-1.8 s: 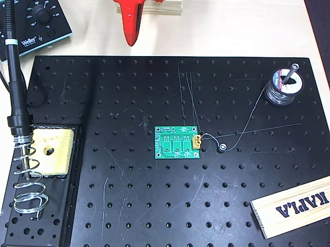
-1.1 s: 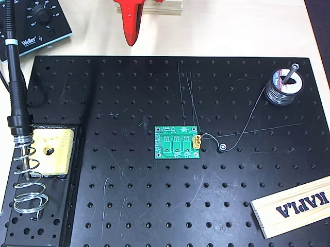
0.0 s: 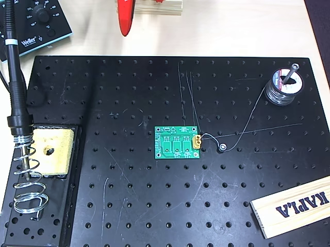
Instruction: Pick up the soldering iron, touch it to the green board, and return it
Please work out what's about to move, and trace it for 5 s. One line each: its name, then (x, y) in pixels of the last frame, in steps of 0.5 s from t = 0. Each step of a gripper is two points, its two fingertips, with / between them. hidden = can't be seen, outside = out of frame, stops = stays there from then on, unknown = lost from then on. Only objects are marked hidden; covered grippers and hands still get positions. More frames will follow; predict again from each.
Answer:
black soldering iron: (17, 86) (17, 86) (17, 86) (17, 86) (17, 86) (14, 87) (15, 85) (12, 76) (9, 73) (5, 89) (10, 95)
gripper: (126, 39)/(126, 39) (122, 33)/(122, 33) (94, 82)/(81, 89) (55, 97)/(28, 108) (35, 104)/(15, 111) (30, 107)/(21, 111) (23, 111)/(20, 112) (18, 88)/(15, 89) (18, 89)/(15, 90) (19, 113)/(16, 114) (25, 115)/(23, 116)

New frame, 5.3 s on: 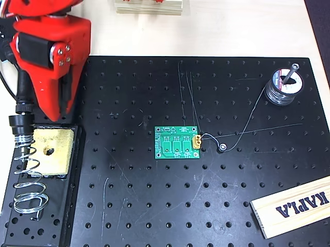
black soldering iron: (23, 82) (22, 82) (21, 82) (18, 81) (14, 80) (10, 52) (18, 21) (86, 31) (136, 57) (146, 70) (151, 78)
gripper: (47, 115)/(47, 115) (54, 116)/(33, 128) (48, 91)/(24, 98) (22, 87)/(2, 91) (19, 92)/(7, 94) (19, 78)/(14, 79) (11, 16)/(6, 15) (84, 32)/(80, 33) (145, 65)/(143, 66) (156, 80)/(153, 82) (160, 89)/(157, 92)

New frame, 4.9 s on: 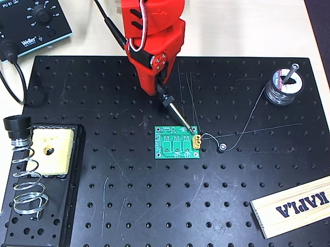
black soldering iron: (151, 77) (151, 80) (151, 83) (147, 82) (135, 83) (139, 97) (138, 97) (144, 97) (146, 96) (146, 95) (144, 90)
gripper: (160, 88)/(158, 90) (160, 92)/(157, 94) (160, 94)/(158, 96) (160, 94)/(158, 96) (141, 94)/(138, 96) (149, 108)/(147, 110) (149, 108)/(147, 111) (153, 108)/(151, 111) (157, 105)/(155, 108) (157, 104)/(155, 107) (155, 100)/(153, 103)

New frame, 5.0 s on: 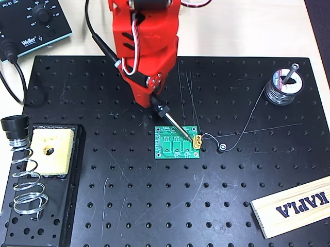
black soldering iron: (144, 90) (76, 63) (38, 70) (8, 85) (8, 72) (24, 68) (19, 78) (10, 91) (2, 107) (3, 133) (3, 117)
gripper: (155, 100)/(153, 103) (99, 84)/(96, 87) outside outside (28, 88)/(23, 90) (50, 91)/(45, 93) (37, 92)/(33, 95) (18, 97)/(13, 99) (16, 115)/(11, 117) (1, 134)/outside (14, 123)/(8, 128)

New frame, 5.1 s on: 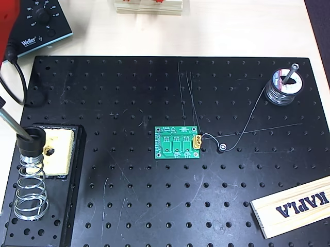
black soldering iron: (3, 112) (3, 104) (29, 69) (35, 61) (35, 61) (37, 60) (34, 56) (13, 49) (2, 62) (1, 71) (8, 74)
gripper: (20, 123)/(13, 129) (32, 126)/(25, 131) (54, 132)/(32, 152) (52, 96)/(26, 114) (57, 63)/(28, 71) (48, 50)/(24, 54) (40, 43)/(39, 43) outside outside outside outside

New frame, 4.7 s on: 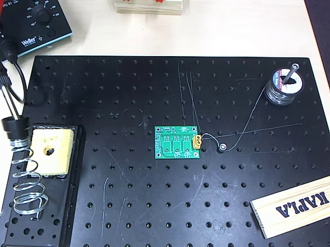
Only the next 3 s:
black soldering iron: (2, 71) (12, 76) (23, 81) (28, 82) stops
gripper: outside (11, 88)/(10, 89) (55, 114)/(29, 130) (71, 73)/(47, 85) (93, 39)/(76, 45) (95, 25)/(78, 26) (114, 35)/(104, 36)

